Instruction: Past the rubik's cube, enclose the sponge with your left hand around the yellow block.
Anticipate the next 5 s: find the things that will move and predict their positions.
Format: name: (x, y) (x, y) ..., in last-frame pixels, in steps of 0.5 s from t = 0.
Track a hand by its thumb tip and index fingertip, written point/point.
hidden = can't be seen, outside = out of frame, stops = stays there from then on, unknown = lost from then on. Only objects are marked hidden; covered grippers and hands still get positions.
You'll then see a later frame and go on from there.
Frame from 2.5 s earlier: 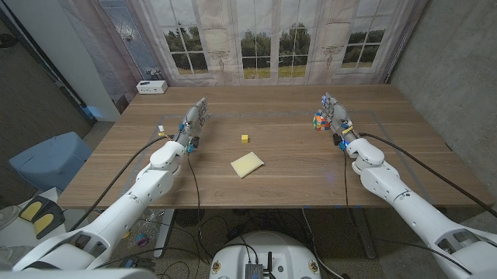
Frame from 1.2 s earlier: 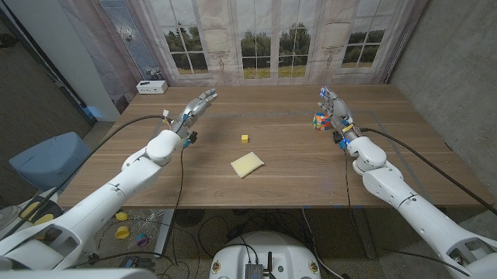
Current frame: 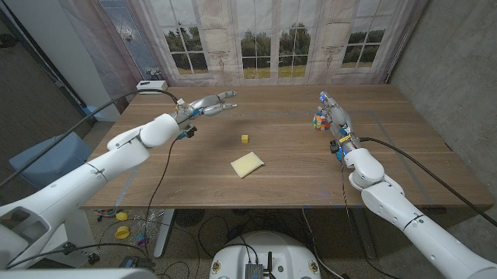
left robot hand: (237, 105)/(235, 93) (246, 112)/(248, 97) (251, 120)/(256, 102) (250, 129)/(259, 109) (249, 138)/(262, 116) (244, 146)/(263, 122) (239, 150)/(263, 127) (236, 154)/(262, 133) (233, 157)/(261, 140) (233, 162)/(260, 145) (231, 164)/(258, 150)
right robot hand: (319, 108)/(322, 93) (320, 110)/(323, 95) (325, 113)/(325, 98) (326, 116)/(327, 101) (327, 118)/(328, 104) stops

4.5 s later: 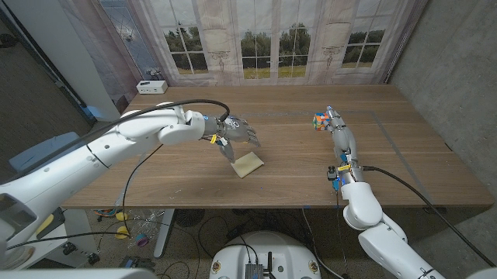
pale yellow sponge: (247, 164) (247, 164) (247, 164) (247, 164) (247, 164) (247, 164) (248, 164) (248, 163) (246, 156) (243, 143) (242, 132)
left robot hand: (233, 162)/(259, 146) (231, 164)/(258, 150) (231, 166)/(257, 153) (232, 170)/(258, 155) (234, 172)/(260, 157) (235, 172)/(260, 158) (237, 172)/(260, 158) (238, 171)/(260, 159) (237, 164)/(257, 152) (233, 151)/(254, 138) (234, 141)/(252, 128)

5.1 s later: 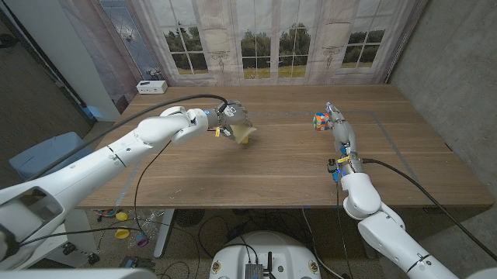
pale yellow sponge: (241, 131) (244, 131) (244, 133) (244, 135) (246, 138) (247, 139) (246, 138) (242, 134) (241, 124) (240, 116) (240, 109)
left robot hand: (234, 139)/(252, 126) (236, 139)/(254, 126) (237, 142)/(254, 128) (237, 144)/(254, 131) (239, 146)/(256, 134) (240, 146)/(255, 134) (242, 144)/(251, 132) (238, 140)/(247, 128) (237, 130)/(243, 116) (240, 122)/(240, 107) (242, 116)/(237, 101)
right robot hand: (328, 118)/(328, 103) (327, 116)/(325, 101) (326, 116)/(325, 100) (324, 115)/(324, 100) (324, 115)/(323, 100) (325, 114)/(324, 99) (324, 113)/(324, 98) (322, 111)/(322, 96) stops

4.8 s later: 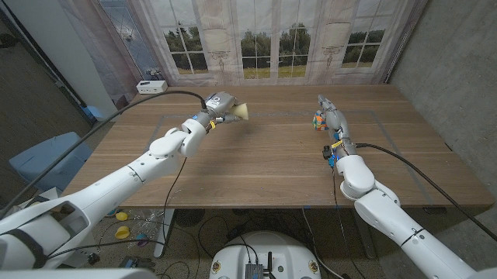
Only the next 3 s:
pale yellow sponge: (240, 112) (241, 105) (238, 103) (235, 100) (232, 97) (230, 97) (228, 97)
left robot hand: (241, 119)/(237, 102) (244, 113)/(237, 98) (243, 110)/(233, 96) (241, 107)/(229, 94) (240, 104)/(225, 92) stops
right robot hand: (320, 112)/(320, 95) (317, 113)/(317, 96) (316, 114)/(316, 98) (314, 116)/(314, 100) (313, 117)/(313, 102) stops

